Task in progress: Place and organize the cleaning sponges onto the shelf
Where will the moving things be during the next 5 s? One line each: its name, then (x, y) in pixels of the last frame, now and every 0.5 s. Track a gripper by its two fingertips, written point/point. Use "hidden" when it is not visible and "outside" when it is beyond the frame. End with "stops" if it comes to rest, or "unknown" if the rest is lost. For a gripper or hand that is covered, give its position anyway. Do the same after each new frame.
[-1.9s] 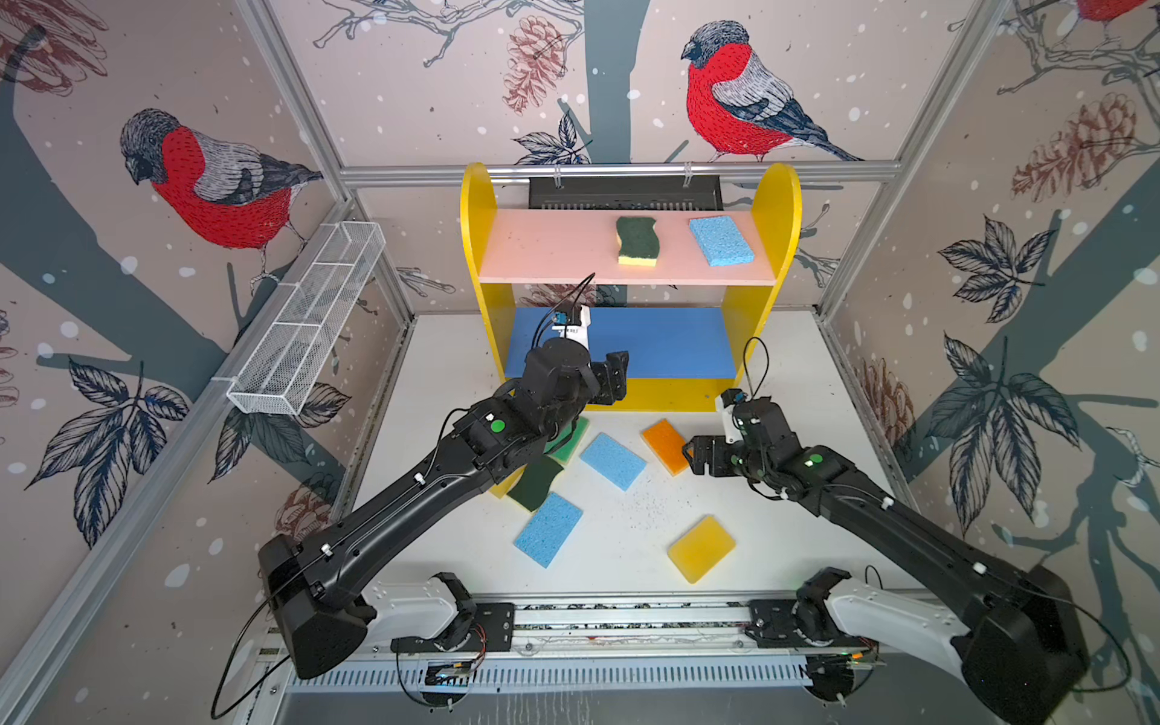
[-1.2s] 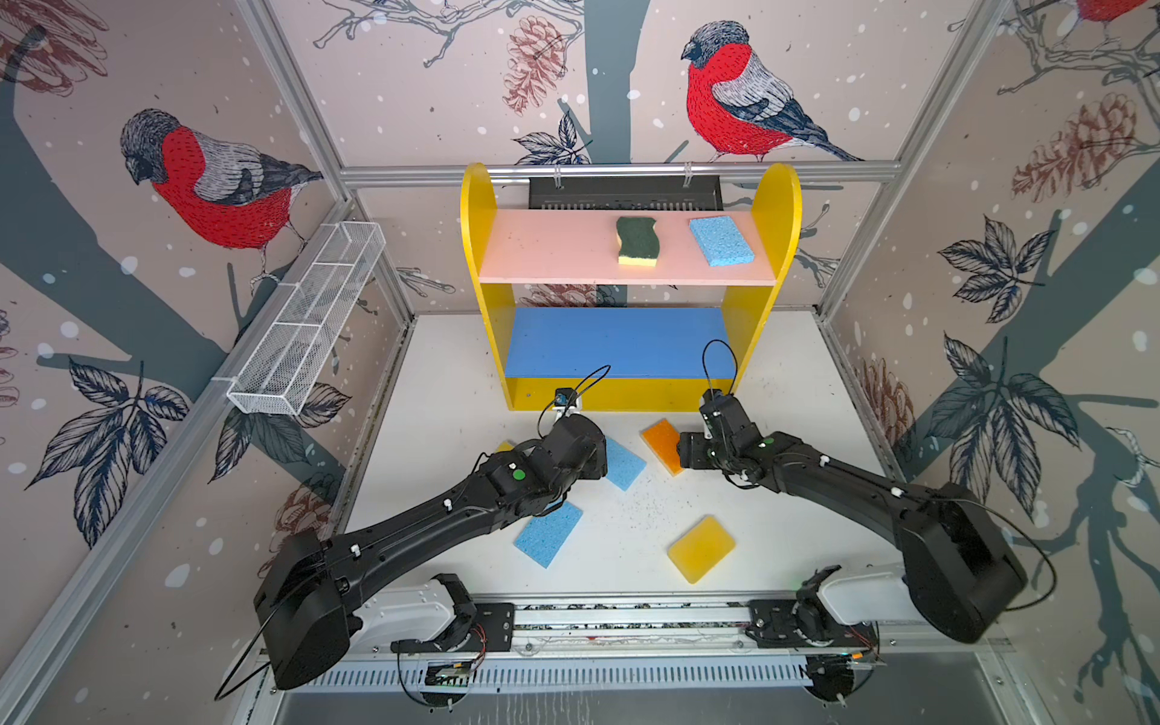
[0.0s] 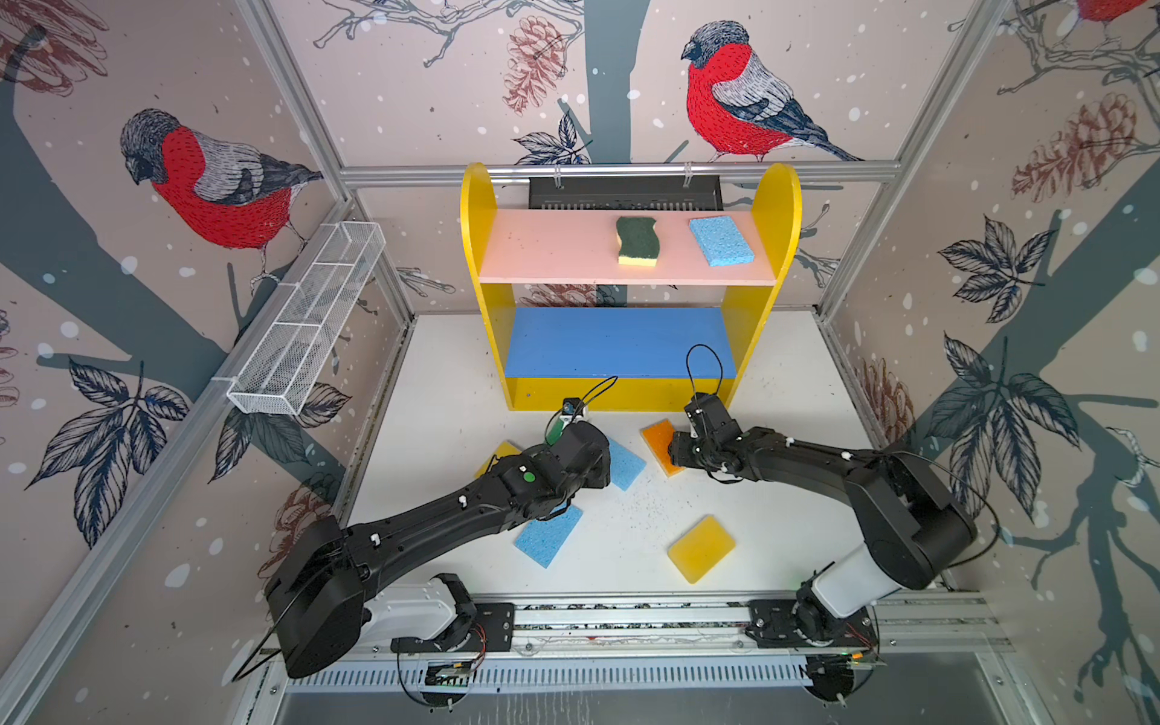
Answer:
orange sponge: (665, 446) (661, 457) (656, 469) (651, 473) (653, 473) (654, 473) (654, 473) hidden hidden hidden (660, 430)
robot's left gripper: (579, 454)/(608, 455) (579, 460)/(607, 461) (578, 467)/(607, 468) (585, 483)/(617, 487) (604, 492)/(640, 507) (622, 490)/(658, 509) (626, 487)/(662, 504) (630, 485)/(665, 501) (630, 485)/(662, 498) (631, 488)/(656, 499) (634, 457)/(659, 466)
robot's right gripper: (668, 450)/(691, 452) (662, 462)/(683, 466) (651, 477)/(673, 484) (641, 489)/(664, 497) (680, 467)/(709, 481) (706, 457)/(742, 475) stops

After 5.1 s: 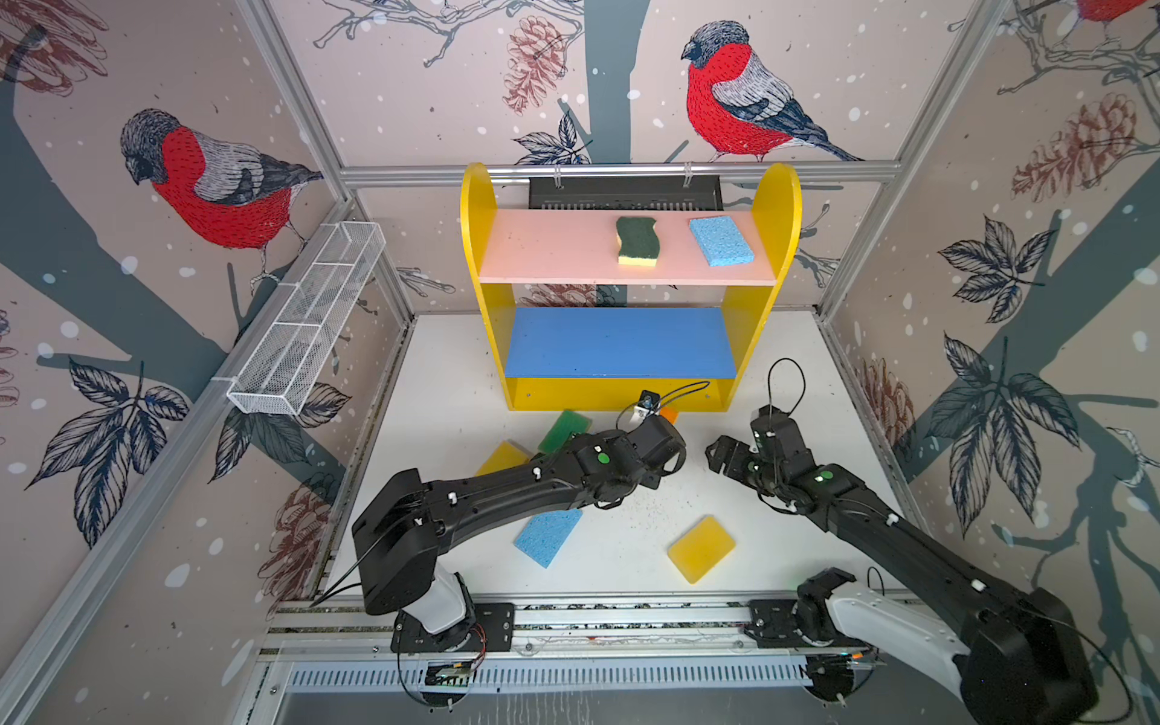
orange sponge: (660, 430) (604, 356) (573, 289) (563, 240) (561, 210) (558, 216) (557, 225) (556, 234) stops
robot's left gripper: (630, 444)/(656, 453) (578, 382)/(609, 386) (543, 320)/(576, 322) (533, 269)/(564, 270) (542, 241)/(571, 241) (540, 245)/(569, 244) (537, 247)/(569, 245) (533, 248)/(571, 246) (532, 248)/(572, 245) (531, 247)/(572, 243) (523, 244)/(565, 240)
robot's right gripper: (707, 450)/(744, 466) (703, 437)/(740, 448) (695, 429)/(735, 432) (693, 419)/(735, 417) (693, 413)/(736, 410) stops

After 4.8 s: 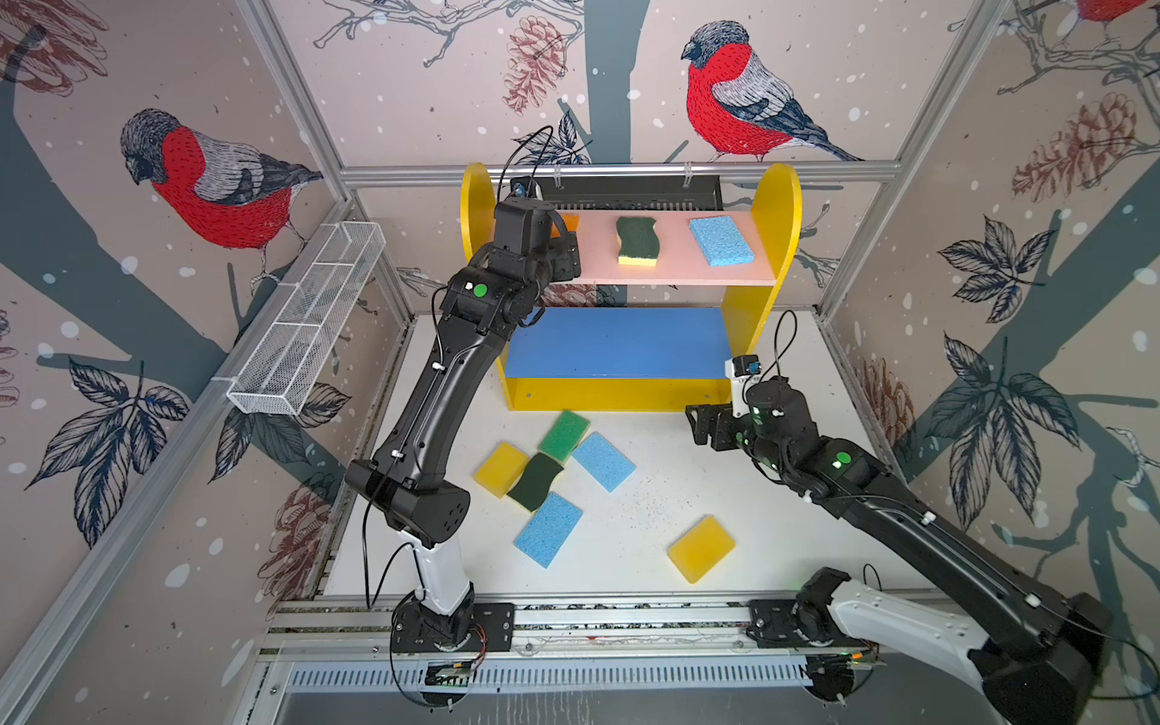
robot's left gripper: (528, 246)/(570, 242) (515, 251)/(558, 247) (501, 268)/(544, 265) (502, 273)/(544, 271) (489, 276)/(530, 273) stops
robot's right gripper: (687, 409)/(730, 405) (691, 393)/(734, 389) (690, 338)/(731, 332) (714, 277)/(739, 274) (723, 258)/(741, 257) (721, 260)/(738, 259) (727, 263)/(744, 263) (724, 265)/(741, 265) (715, 262)/(733, 262) (710, 260)/(727, 261) (705, 262)/(722, 262)

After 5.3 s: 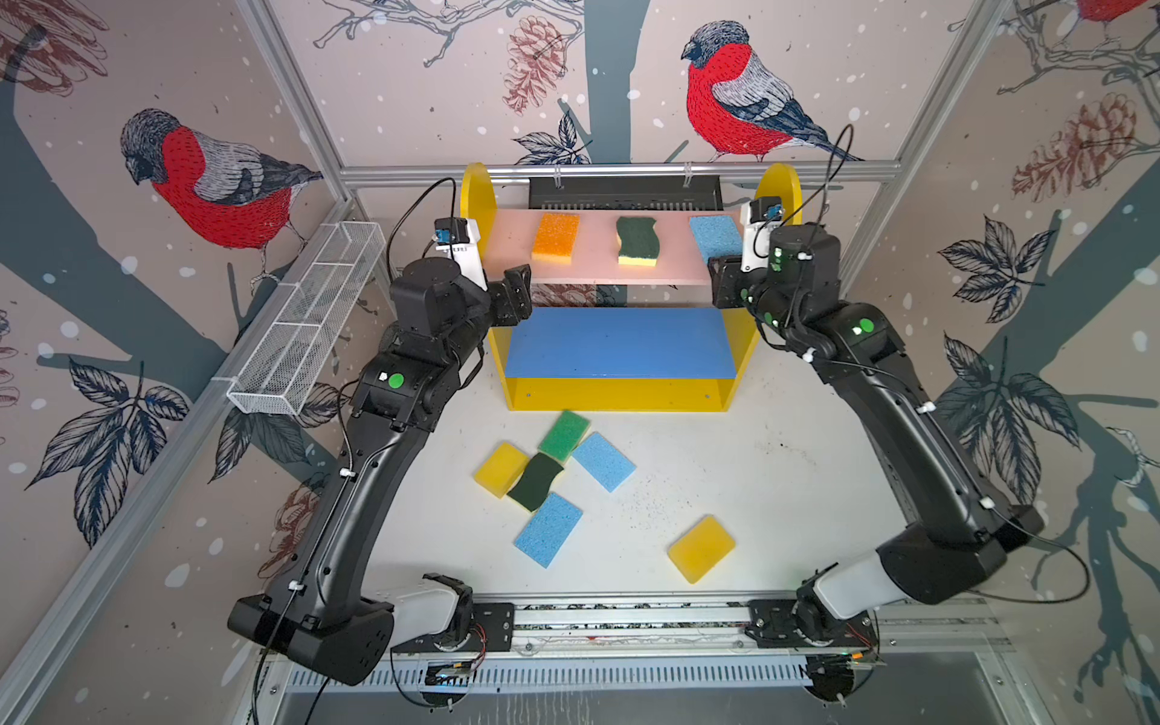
robot's left gripper: (485, 271)/(528, 268) (456, 315)/(502, 310) (459, 332)/(502, 325) (467, 316)/(509, 308) (467, 312)/(509, 304) (468, 312)/(510, 305) (467, 312)/(509, 304) (470, 349)/(513, 345) (477, 416)/(519, 411) (477, 470)/(516, 459) (462, 480)/(499, 462)
robot's right gripper: (710, 260)/(732, 259) (780, 285)/(814, 287) (755, 266)/(778, 266) (718, 253)/(738, 253) (712, 260)/(732, 260) (704, 260)/(723, 260) (708, 251)/(730, 250) (760, 314)/(798, 316) (740, 374)/(787, 380) (728, 398)/(772, 406) (725, 403)/(769, 411)

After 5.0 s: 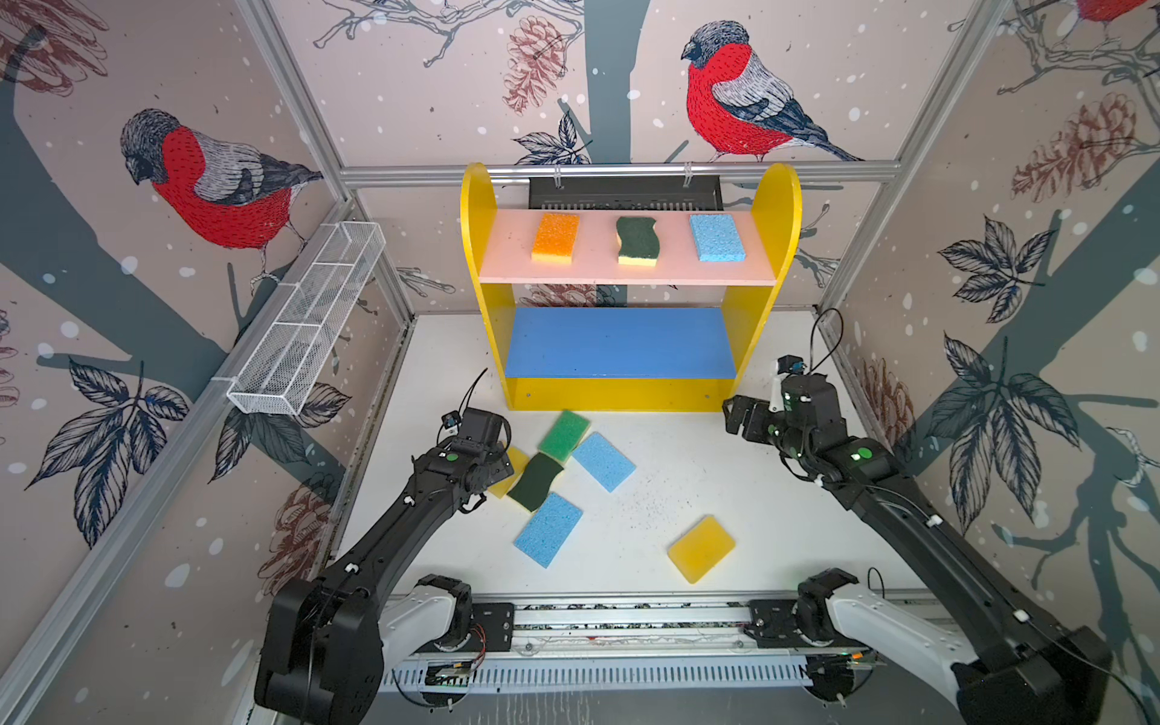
yellow sponge: (506, 469) (506, 469) (508, 469) (516, 464) (526, 454) (534, 446) stops
bright green sponge: (564, 435) (564, 435) (564, 435) (569, 434) (578, 433) (585, 431) stops
dark green wavy sponge: (535, 480) (535, 480) (535, 480) (539, 478) (547, 475) (553, 473) stops
robot's left gripper: (461, 480)/(498, 463) (468, 479)/(500, 461) (477, 485)/(505, 469) (495, 482)/(518, 469) (507, 471)/(530, 459) (506, 451)/(537, 443) (504, 442)/(544, 443) (505, 442)/(542, 453) (505, 448)/(539, 459) (508, 449)/(540, 461) (516, 454)/(548, 466)
robot's right gripper: (725, 404)/(769, 412) (719, 407)/(762, 415) (716, 410)/(758, 418) (717, 413)/(759, 422) (718, 416)/(760, 426) (723, 417)/(765, 427) (726, 420)/(768, 430) (730, 422)/(772, 433) stops

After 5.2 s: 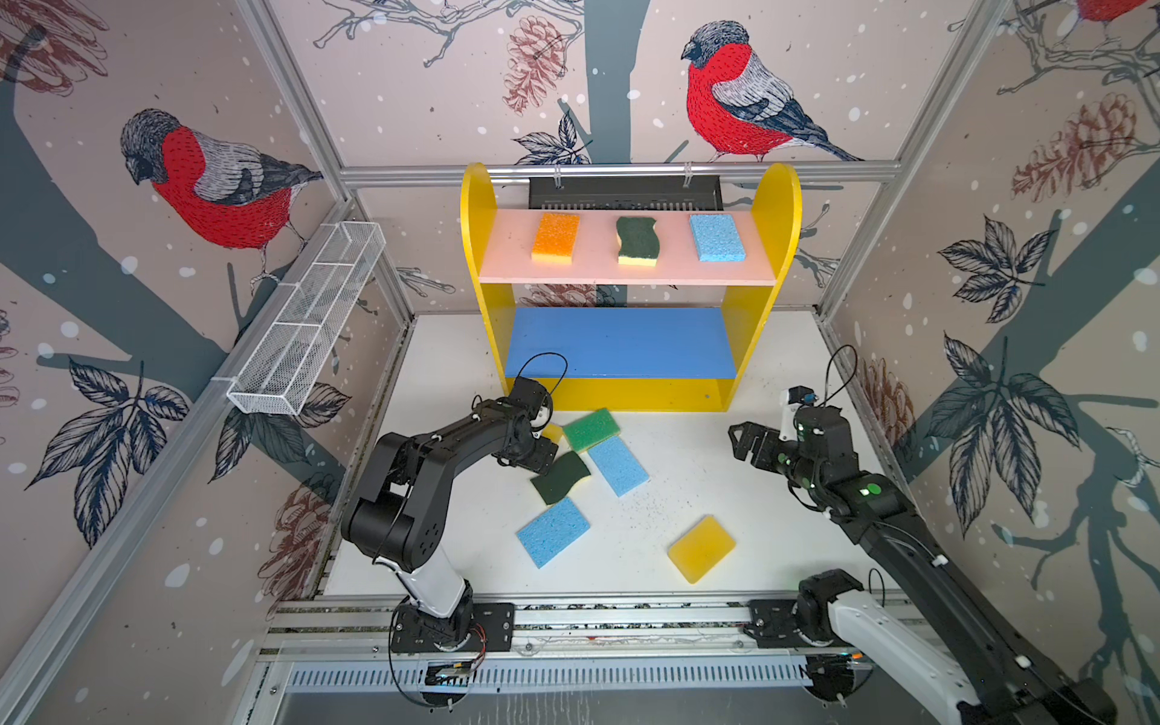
yellow sponge: (540, 446) (540, 444) (540, 442) hidden hidden (552, 359) (554, 350) (555, 343) (556, 339) hidden hidden
robot's left gripper: (516, 453)/(548, 465) (518, 452)/(548, 463) (521, 451)/(544, 457) (519, 433)/(541, 436) (535, 403)/(558, 404) (539, 377)/(563, 377) (541, 372)/(564, 371) (542, 364)/(565, 364) (546, 354)/(570, 354) stops
robot's right gripper: (731, 430)/(772, 441) (731, 431)/(772, 442) (731, 432)/(772, 442) (729, 429)/(770, 440) (721, 421)/(760, 431) (718, 410)/(757, 420) (711, 407)/(749, 418) (703, 406)/(741, 415) stops

